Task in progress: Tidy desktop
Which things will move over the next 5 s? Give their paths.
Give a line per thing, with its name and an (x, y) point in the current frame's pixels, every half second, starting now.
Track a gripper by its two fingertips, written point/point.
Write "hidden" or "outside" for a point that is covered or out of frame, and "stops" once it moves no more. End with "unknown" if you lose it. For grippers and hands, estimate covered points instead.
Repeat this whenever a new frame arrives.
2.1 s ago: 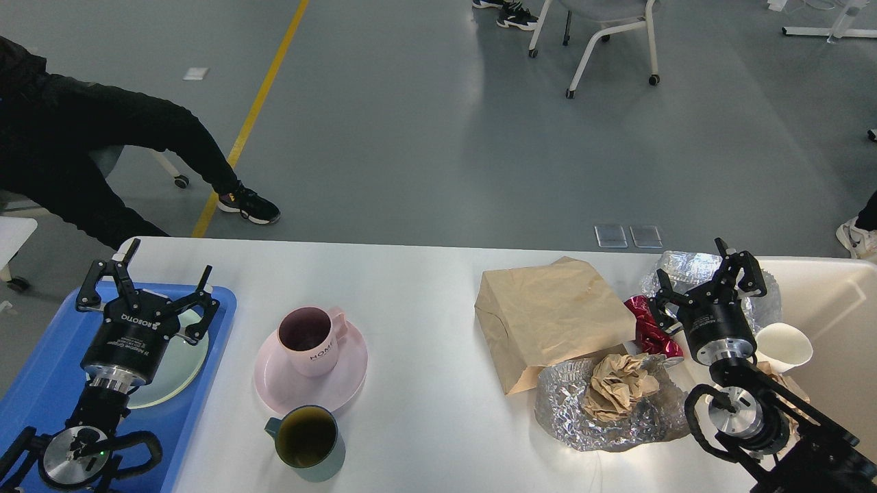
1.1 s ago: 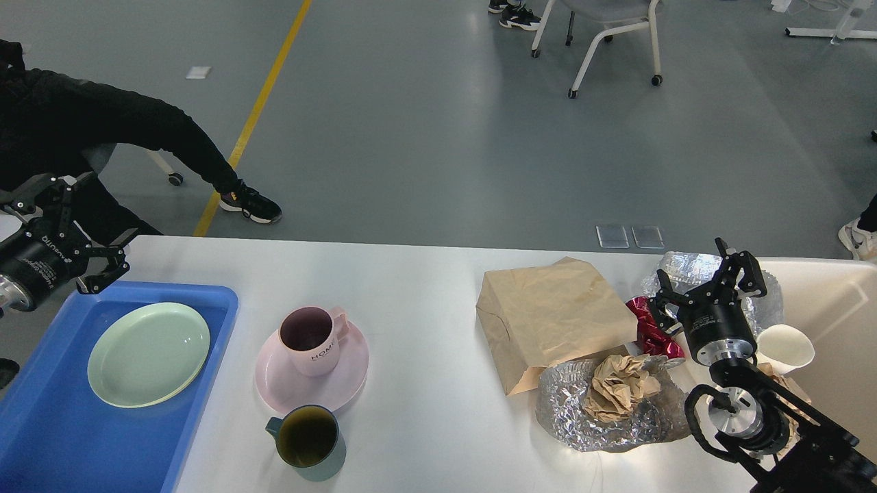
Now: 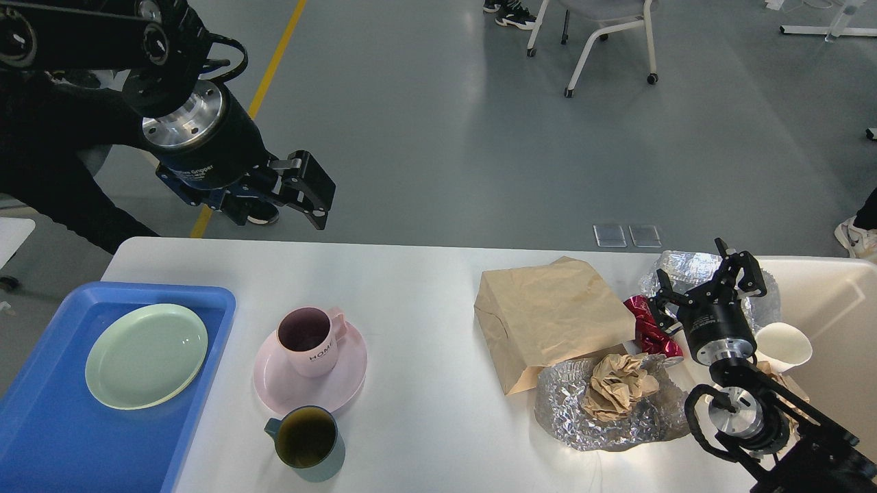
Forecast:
teal mug: (308, 442) (308, 442) (308, 442) (308, 442) (308, 442) (308, 442) (309, 443) (310, 445) (305, 426) (280, 361) (207, 313)
robot's left gripper: (322, 219)/(250, 215) (342, 253)/(259, 270) (300, 324)/(225, 338) (293, 405)/(226, 420) (307, 440)/(249, 455) (308, 442)/(253, 457) (293, 454)/(278, 458) (288, 453)/(288, 453) (283, 447)/(283, 447) (247, 367)/(247, 367) (207, 312)/(207, 312)

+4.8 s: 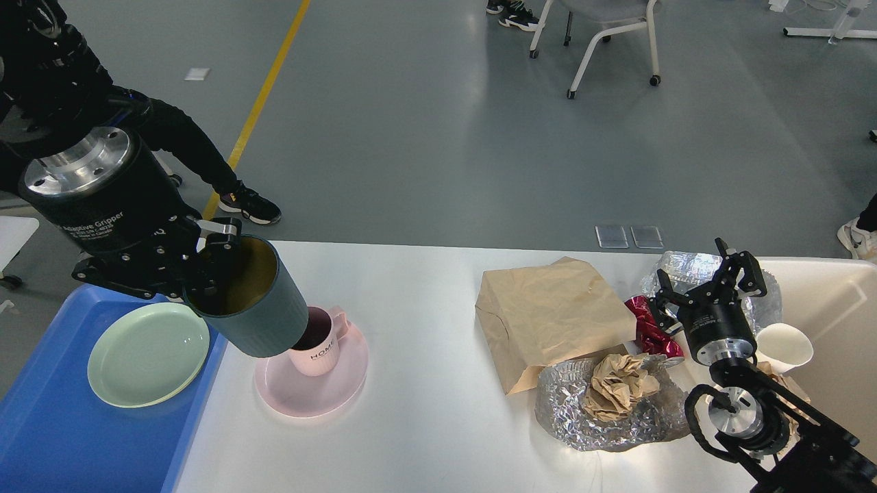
teal mug: (248, 296) (120, 348) (28, 403) (1, 439) (5, 442) (13, 448) (21, 456) stops
robot's left gripper: (214, 305)/(214, 305) (107, 347)/(107, 347) outside outside outside outside outside (2, 425)/outside (17, 252)/outside (247, 208)/(171, 221) (309, 238)/(226, 243)

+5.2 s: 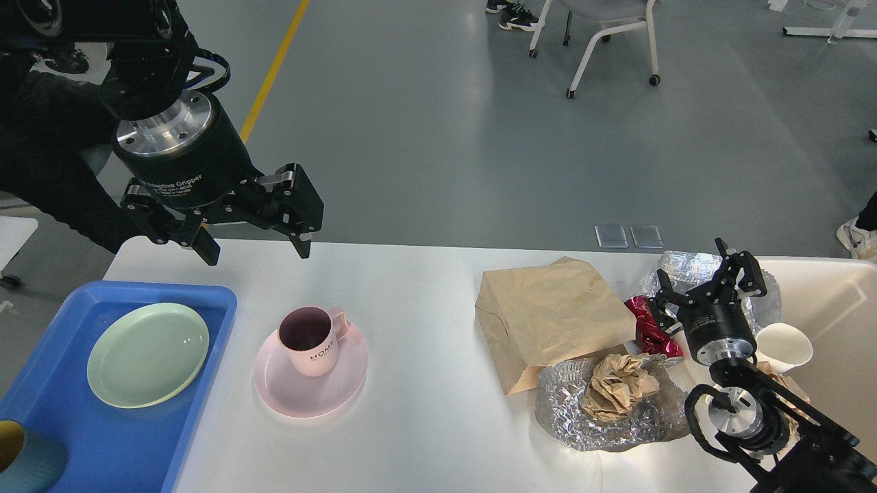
pink HOME mug: (311, 341) (311, 341) (311, 341) (311, 341) (311, 341) (311, 341) (311, 341) (311, 341) (310, 340) (306, 336) (287, 302)
robot's left gripper: (304, 247)/(221, 252) (292, 296)/(224, 311) (280, 311)/(229, 345) (289, 322)/(241, 354) (311, 342)/(265, 373) (303, 339)/(268, 362) (300, 335)/(271, 354) (297, 338)/(276, 352) (290, 345)/(284, 349) (285, 346)/(280, 349) (257, 313)/(255, 314)

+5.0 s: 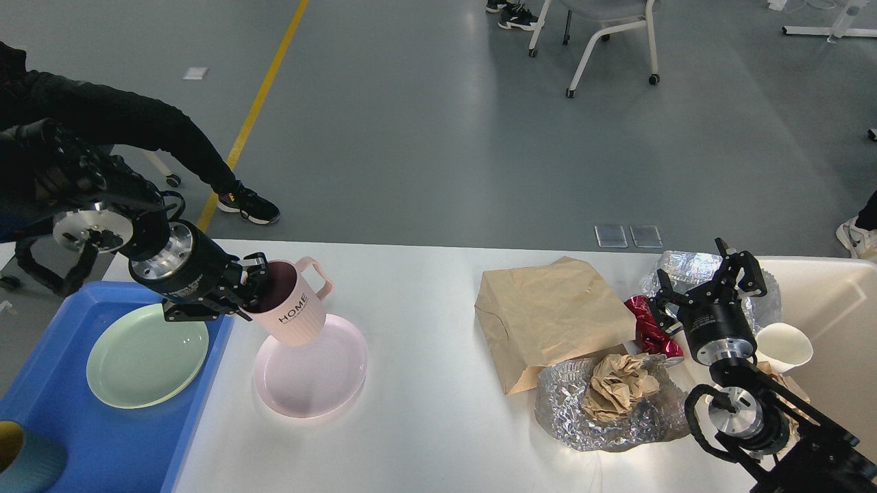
pink HOME mug: (286, 301) (251, 308) (139, 366) (96, 403) (91, 420) (96, 437) (107, 448) stops
robot's left gripper: (255, 312)/(254, 312) (212, 311)/(212, 311) (108, 364)/(108, 364) (43, 411)/(43, 411) (54, 426)/(54, 426) (66, 443)/(59, 446) (99, 421)/(31, 447) (88, 418)/(15, 445) (133, 301)/(58, 319) (251, 230)/(171, 242) (264, 233)/(184, 248)

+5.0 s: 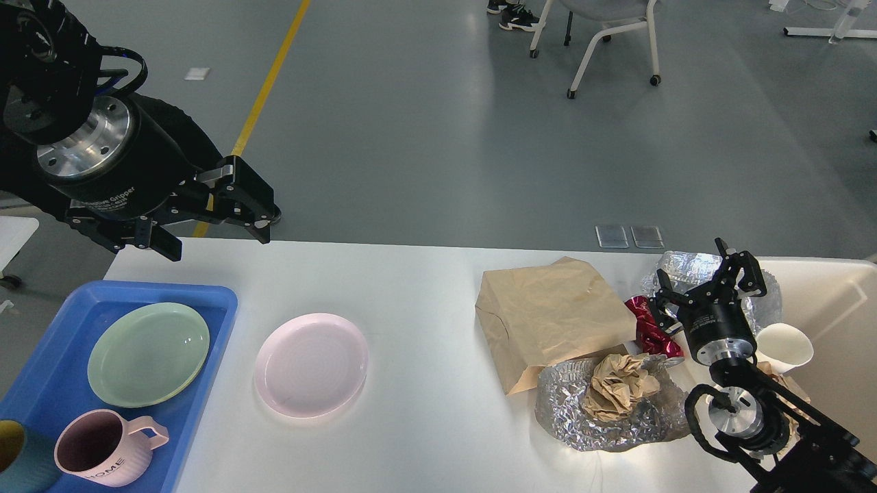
pink plate: (311, 366) (311, 366) (311, 366) (311, 366) (311, 366) (311, 366) (311, 366) (311, 366) (320, 375) (317, 373) (280, 300)
robot's left gripper: (265, 233)/(184, 247) (286, 261)/(228, 303) (289, 333)/(245, 376) (276, 366)/(238, 411) (268, 375)/(235, 417) (272, 385)/(248, 413) (280, 393)/(263, 413) (276, 404)/(267, 415) (280, 416)/(280, 416) (272, 413)/(272, 413) (220, 337)/(220, 337)

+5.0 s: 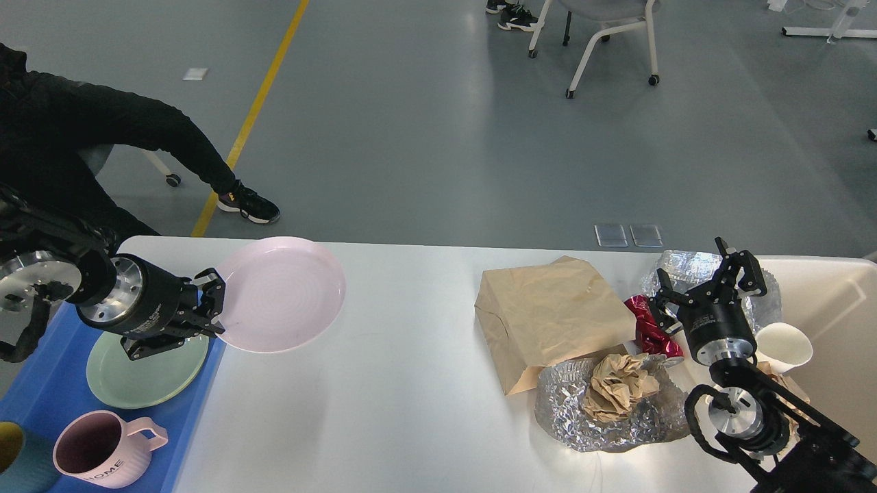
pink plate: (277, 294) (269, 263) (185, 263) (132, 302) (129, 331) (138, 348) (147, 353) stops
robot's left gripper: (218, 331)/(218, 331) (204, 295)/(204, 295) (94, 285)/(94, 285) (71, 339)/(71, 339) (69, 364)/(69, 364) (92, 358)/(56, 386) (92, 318)/(42, 363) (152, 181)/(158, 238) (172, 157)/(220, 196) (172, 216)/(230, 243) (167, 231)/(226, 257)

